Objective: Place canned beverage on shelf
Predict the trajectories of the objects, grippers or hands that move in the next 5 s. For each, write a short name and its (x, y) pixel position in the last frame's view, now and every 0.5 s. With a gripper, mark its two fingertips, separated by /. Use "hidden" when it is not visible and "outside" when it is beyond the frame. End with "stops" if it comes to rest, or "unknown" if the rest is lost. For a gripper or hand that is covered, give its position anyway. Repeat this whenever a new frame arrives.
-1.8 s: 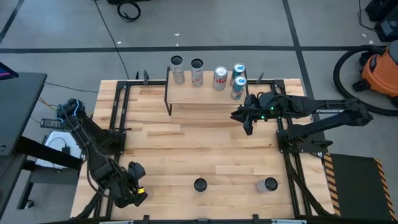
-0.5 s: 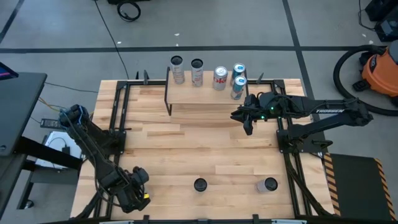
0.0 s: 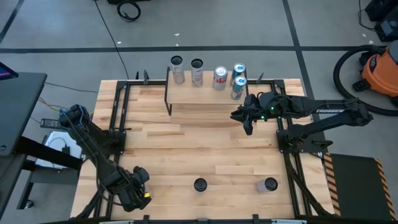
silver Diet Coke can: (142, 189) (142, 189) (142, 189) (142, 189) (142, 189) (142, 189) hidden (156, 160) (162, 138) (166, 115) (175, 98)
robot's left gripper: (138, 187)/(148, 199) (138, 187)/(148, 199) (137, 184)/(147, 197) (139, 184)/(148, 196) (139, 188)/(147, 198) (138, 188)/(146, 198) (148, 181)/(157, 191) (153, 157)/(162, 168) (160, 135)/(168, 145) (165, 114)/(174, 123) (174, 96)/(183, 105)
robot's right gripper: (230, 117)/(231, 114) (230, 117)/(230, 114) (229, 116)/(230, 113) (229, 116)/(229, 113) (229, 116)/(229, 113) (229, 116)/(229, 113) (229, 116)/(229, 113) (227, 114)/(228, 111) (225, 112)/(226, 109) (224, 113)/(224, 109) (221, 114)/(222, 110)

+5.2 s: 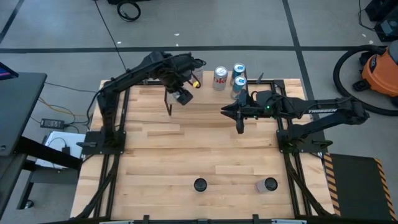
robot's left gripper: (176, 92)/(185, 101) (174, 85)/(183, 93) (174, 87)/(183, 95) (175, 87)/(183, 95) (174, 86)/(184, 96) (175, 80)/(185, 90) (172, 76)/(182, 87) (172, 77)/(181, 89) (174, 79)/(182, 92) (173, 78)/(181, 91) (170, 76)/(179, 89)
robot's right gripper: (220, 113)/(221, 109) (220, 113)/(221, 110) (220, 113)/(221, 110) (220, 113)/(221, 110) (220, 113)/(221, 110) (220, 113)/(221, 109) (220, 112)/(220, 108) (219, 109)/(220, 106) (219, 108)/(219, 105) (212, 115)/(213, 108) (200, 110)/(201, 101)

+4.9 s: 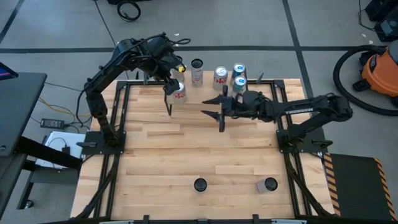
robot's left gripper: (171, 76)/(179, 89) (170, 76)/(178, 88) (170, 76)/(178, 88) (161, 71)/(169, 84) (154, 69)/(162, 83) (149, 67)/(157, 82) stops
robot's right gripper: (201, 110)/(202, 102) (199, 108)/(200, 100) (199, 107)/(200, 99) (199, 106)/(201, 98) (195, 106)/(197, 92) (189, 112)/(192, 98) (185, 100)/(188, 88) (182, 111)/(181, 96) (175, 106)/(177, 91) (176, 97)/(180, 82) (177, 91)/(183, 77)

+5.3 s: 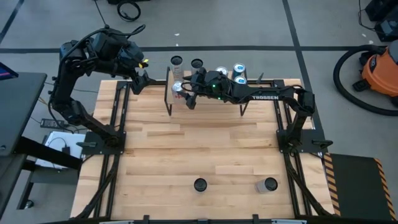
silver Diet Coke can: (178, 92) (178, 92) (180, 91) (182, 90) (188, 87) (197, 87) (203, 88) (208, 89) (214, 90) stops
robot's right gripper: (177, 92)/(183, 78) (176, 94)/(181, 81) (176, 92)/(181, 82) (180, 90)/(184, 80) (186, 87)/(191, 78) (194, 87)/(200, 78) (201, 88)/(207, 79) (208, 88)/(214, 79) (214, 89)/(220, 80) (219, 88)/(226, 79) (216, 85)/(223, 77)

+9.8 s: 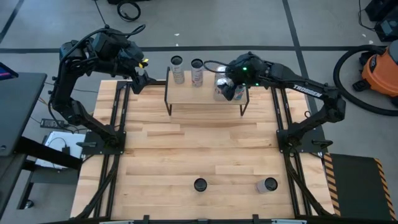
robot's left gripper: (148, 66)/(156, 81) (150, 72)/(157, 88) (154, 84)/(158, 103) (141, 104)/(146, 120) (146, 119)/(150, 134) (151, 127)/(154, 142) stops
robot's right gripper: (217, 86)/(225, 75) (226, 92)/(231, 80) (236, 110)/(243, 99) (239, 118)/(247, 106) (245, 138)/(253, 127) (245, 155)/(252, 144) (246, 171)/(250, 156) (248, 182)/(250, 165) (259, 189)/(261, 171) (272, 192)/(274, 173) (273, 192)/(274, 174)

